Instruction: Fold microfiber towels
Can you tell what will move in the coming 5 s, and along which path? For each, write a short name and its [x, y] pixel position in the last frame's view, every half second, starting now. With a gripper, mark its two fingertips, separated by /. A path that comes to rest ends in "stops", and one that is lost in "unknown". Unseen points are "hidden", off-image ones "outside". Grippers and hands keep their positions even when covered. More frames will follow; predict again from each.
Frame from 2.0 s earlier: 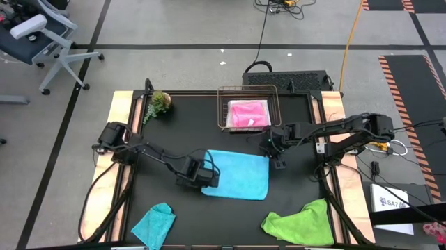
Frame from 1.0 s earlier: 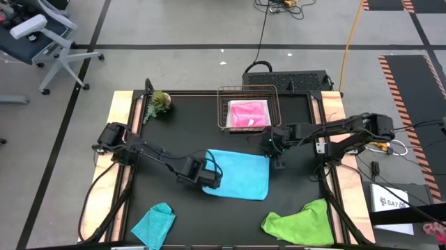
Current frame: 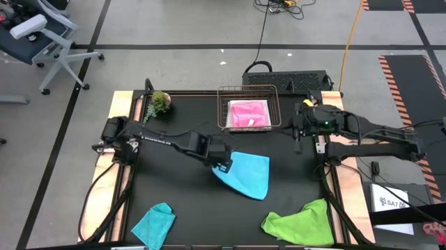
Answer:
light blue microfiber towel with white tag: [243, 174] [245, 176] [247, 177] [250, 178] [255, 181] [256, 182] [256, 182] [257, 182] [261, 182] [262, 182] [246, 178]
left gripper: [226, 157]/[224, 160] [238, 164]/[236, 167] [252, 169]/[250, 172] [262, 172]/[260, 174] [264, 175]/[261, 179] [264, 176]/[259, 184] [257, 175]/[253, 184] [247, 174]/[243, 184] [227, 176]/[221, 186] [206, 179]/[200, 190] [198, 183]/[190, 193]
right gripper: [281, 128]/[283, 137] [280, 125]/[282, 134] [279, 124]/[282, 133] [279, 124]/[282, 133] [279, 124]/[282, 133] [280, 123]/[282, 132] [271, 141]/[274, 149] [262, 161]/[266, 168] [266, 169]/[268, 173] [261, 169]/[262, 173] [239, 165]/[241, 169]

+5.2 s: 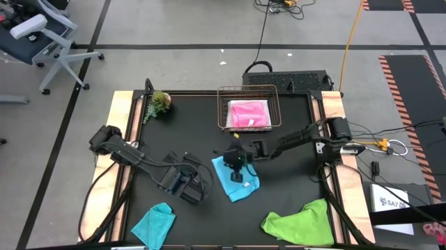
light blue microfiber towel with white tag: [236, 175] [236, 175] [236, 175] [236, 175] [238, 180] [236, 184] [240, 183] [241, 181] [242, 174] stops
left gripper: [197, 185]/[190, 194] [211, 175]/[206, 186] [223, 165]/[218, 176] [225, 166]/[221, 176] [224, 176]/[219, 184] [220, 187]/[214, 195] [226, 177]/[221, 186] [228, 174]/[223, 183] [229, 172]/[224, 181] [229, 164]/[224, 173] [229, 154]/[225, 164]
right gripper: [228, 163]/[229, 167] [242, 173]/[245, 182] [247, 182]/[251, 190] [246, 181]/[249, 187] [249, 179]/[252, 185] [253, 173]/[256, 178] [253, 180]/[256, 186] [254, 180]/[256, 186] [254, 172]/[257, 178] [250, 175]/[253, 181] [249, 174]/[252, 181]

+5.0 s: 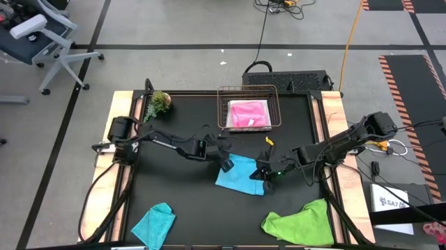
left gripper: [229, 154]/[225, 164] [228, 166]/[223, 175] [228, 172]/[222, 180] [228, 172]/[222, 180] [228, 172]/[222, 180] [228, 172]/[222, 180] [227, 174]/[221, 183] [225, 177]/[219, 185] stops
right gripper: [249, 174]/[252, 181] [256, 167]/[259, 174] [258, 166]/[261, 172] [254, 164]/[258, 170] [253, 164]/[256, 169] [252, 163]/[255, 168] [251, 164]/[253, 168] [249, 165]/[252, 169] [248, 167]/[250, 170] [250, 167]/[252, 170] [254, 167]/[256, 170]

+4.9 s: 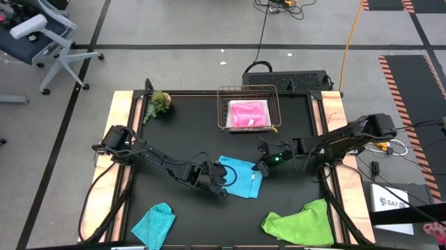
left gripper: [224, 180]/[217, 188] [224, 181]/[217, 189] [226, 178]/[220, 186] [230, 172]/[225, 180] [232, 169]/[227, 177] [232, 169]/[227, 177] [230, 172]/[225, 181] [228, 175]/[223, 183] [226, 176]/[221, 183] stops
right gripper: [252, 167]/[254, 170] [259, 167]/[261, 169] [256, 174]/[259, 177] [254, 178]/[258, 183] [255, 180]/[258, 186] [258, 179]/[261, 185] [258, 177]/[260, 181] stops

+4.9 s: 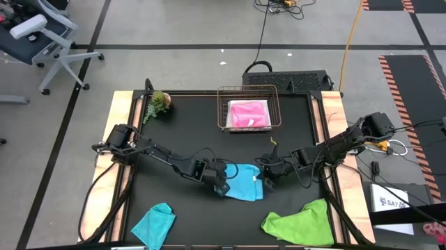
left gripper: [224, 178]/[221, 183] [226, 178]/[224, 182] [229, 176]/[227, 179] [229, 177]/[226, 180] [228, 178]/[226, 181] [227, 179]/[225, 182] [226, 179]/[224, 182] [226, 174]/[222, 180] [223, 180]/[218, 187] [219, 193]/[213, 201] [219, 190]/[213, 197]
right gripper: [256, 176]/[259, 179] [256, 176]/[259, 179] [256, 176]/[258, 179] [255, 176]/[257, 179] [254, 177]/[256, 181] [247, 179]/[249, 183] [234, 188]/[237, 194] [232, 195]/[235, 202] [235, 195]/[238, 201] [240, 189]/[242, 194] [241, 180]/[243, 185]

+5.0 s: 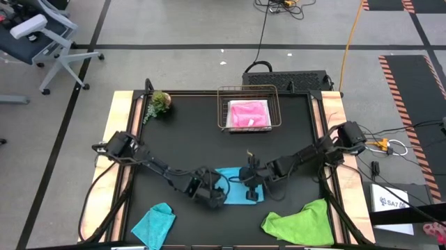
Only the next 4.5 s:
light blue microfiber towel with white tag: [238, 185] [238, 176] [235, 176] stops
left gripper: [219, 190]/[213, 197] [223, 180]/[217, 187] [220, 179]/[214, 187] [216, 180]/[210, 188] [215, 181]/[209, 188] [215, 181]/[210, 188] [216, 181]/[210, 189] [216, 181]/[210, 189] [218, 179]/[212, 187] [220, 175]/[215, 183]
right gripper: [241, 180]/[243, 185] [242, 167]/[244, 172] [248, 163]/[250, 169] [252, 163]/[256, 170] [255, 164]/[259, 172] [254, 168]/[258, 174] [253, 172]/[257, 178] [258, 172]/[261, 178] [252, 170]/[255, 174] [248, 171]/[250, 174]

